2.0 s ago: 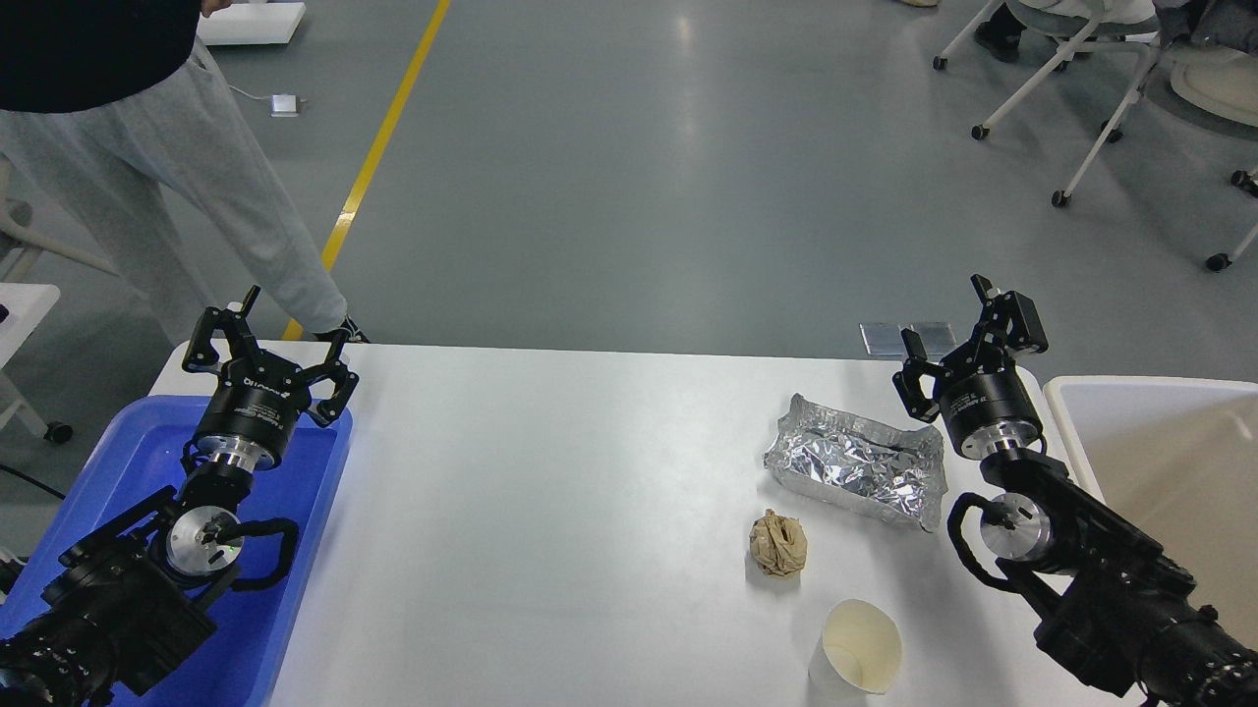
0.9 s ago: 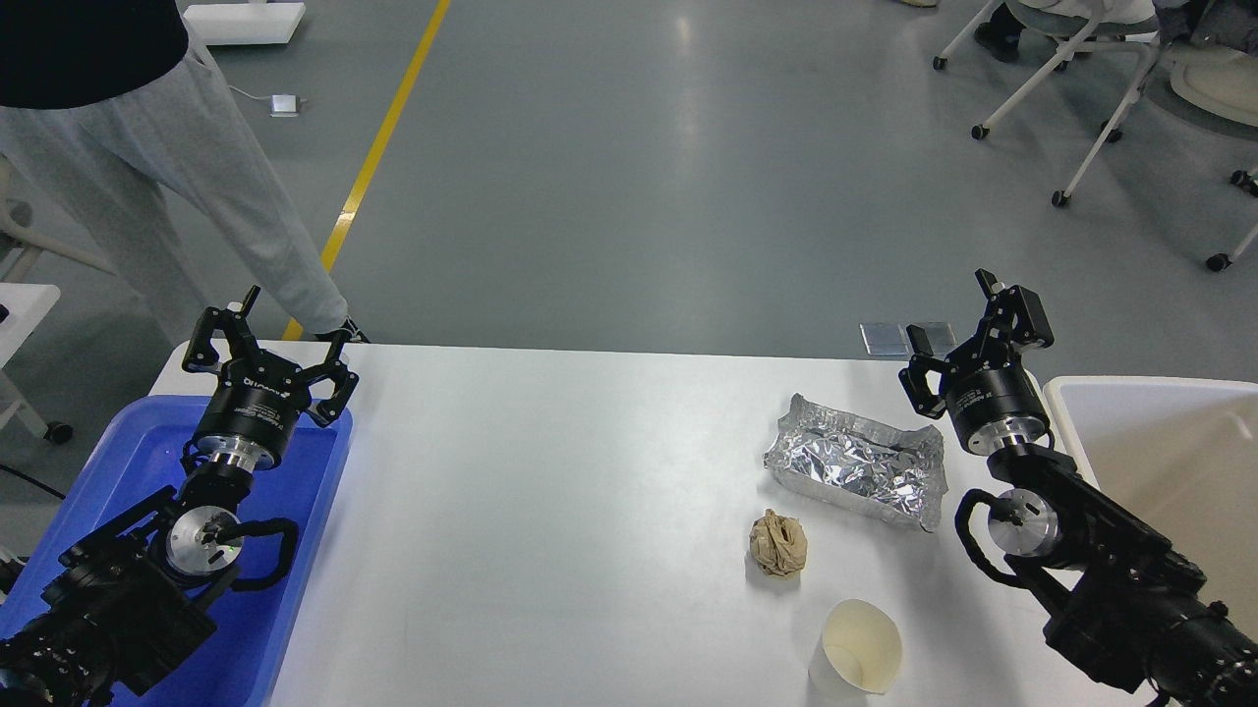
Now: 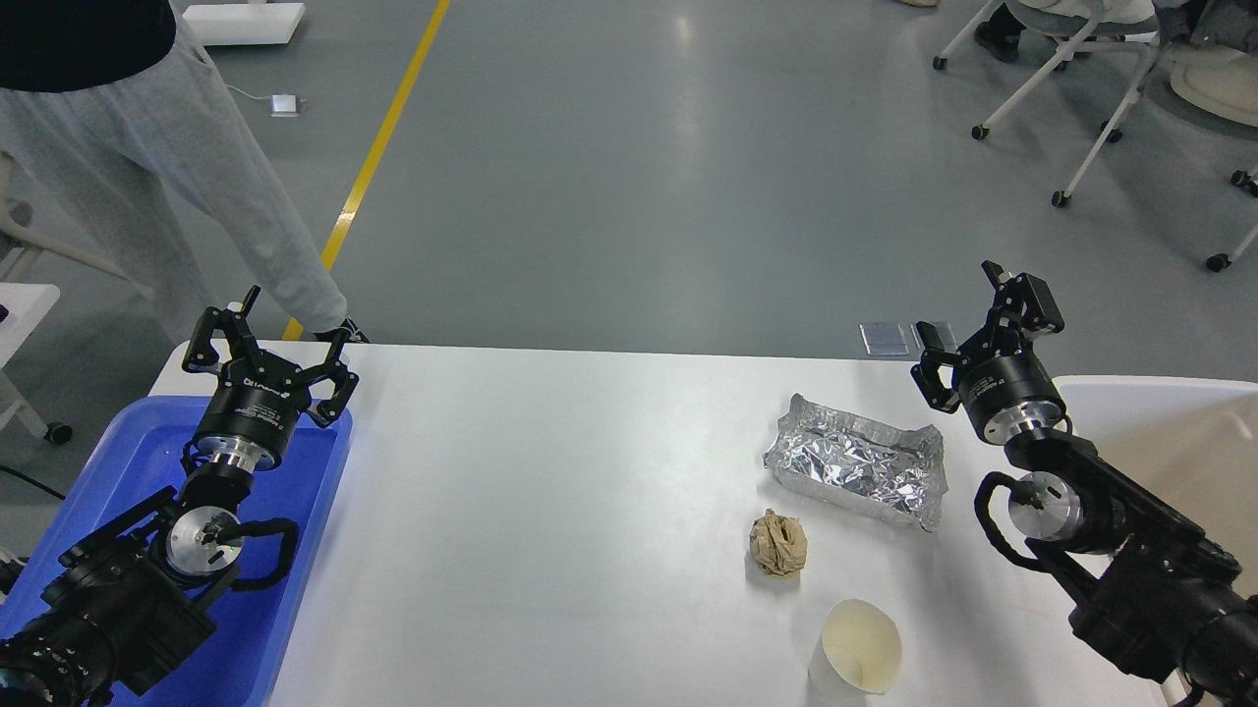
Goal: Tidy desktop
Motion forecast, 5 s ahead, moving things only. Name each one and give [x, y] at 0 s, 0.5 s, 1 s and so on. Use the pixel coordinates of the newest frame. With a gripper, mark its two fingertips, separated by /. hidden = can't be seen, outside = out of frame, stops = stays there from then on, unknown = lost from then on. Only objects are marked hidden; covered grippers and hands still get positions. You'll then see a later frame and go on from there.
robot's right gripper: [995, 259]/[936, 314] [943, 226]/[910, 297] [866, 231]/[878, 298] [776, 307]/[827, 328] [746, 449]/[804, 429] [779, 550]/[829, 504] [787, 561]/[834, 513] [818, 581]/[862, 529] [838, 627]/[881, 576] [843, 632]/[881, 589] [837, 614]/[837, 614]

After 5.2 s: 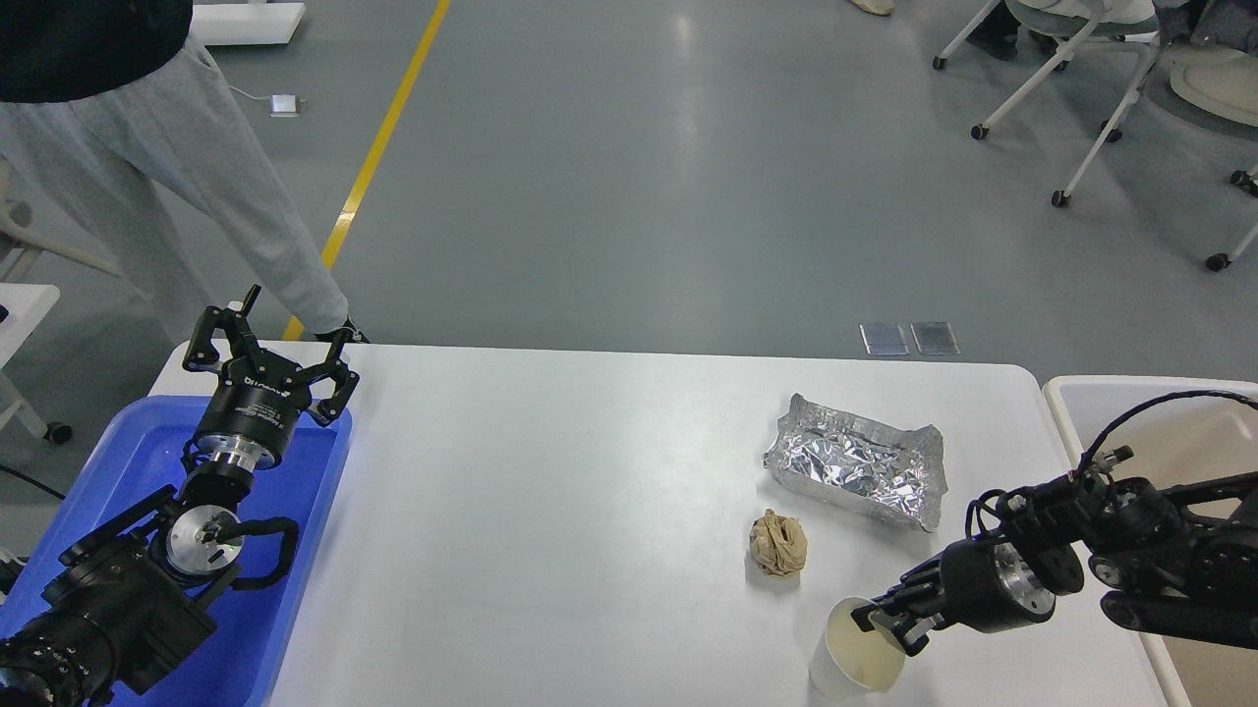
white paper cup: [855, 658] [849, 629] [870, 516] [889, 429] [921, 403] [1014, 398] [1154, 413] [1223, 455] [1254, 507] [1245, 545] [1221, 585]
robot's right gripper: [837, 611]/[837, 611] [840, 588]/[840, 588] [866, 454]/[866, 454] [878, 386]/[878, 386] [905, 365]/[905, 365] [1045, 358]/[1045, 358] [1184, 378]/[1184, 378] outside outside outside outside

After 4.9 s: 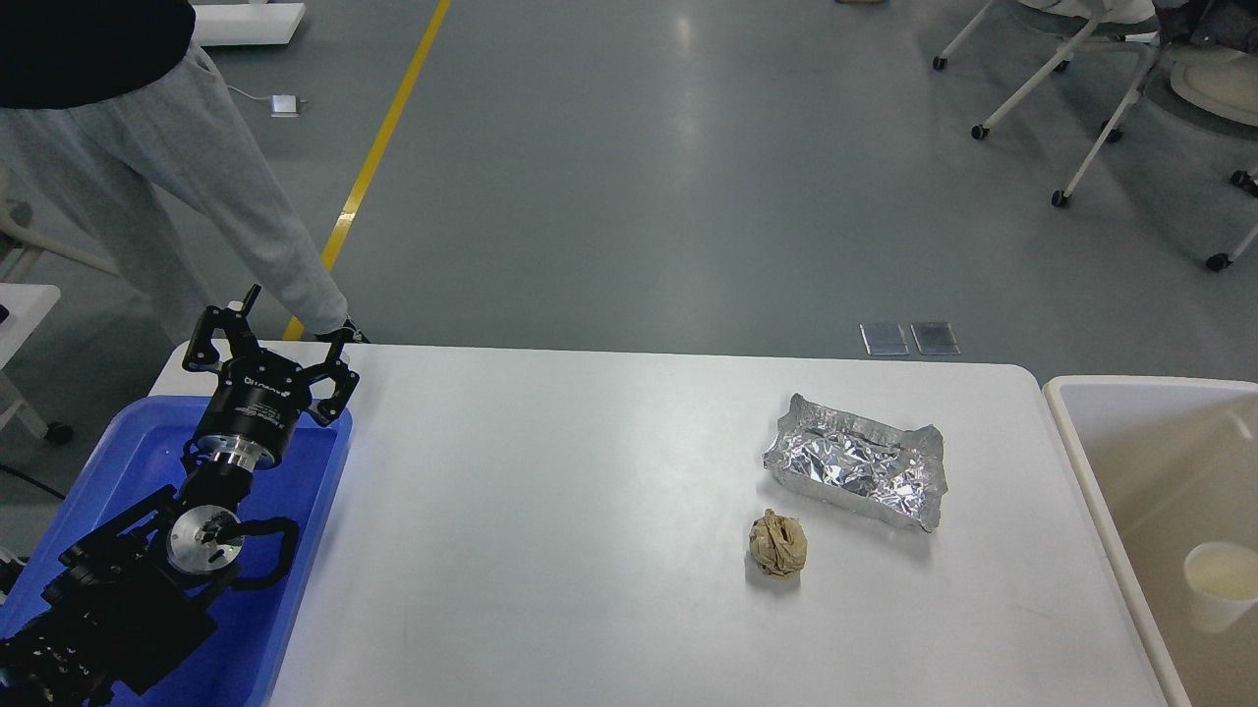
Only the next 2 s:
robot's right gripper: outside outside outside outside/[1253, 417] [1128, 306]/[1061, 363]

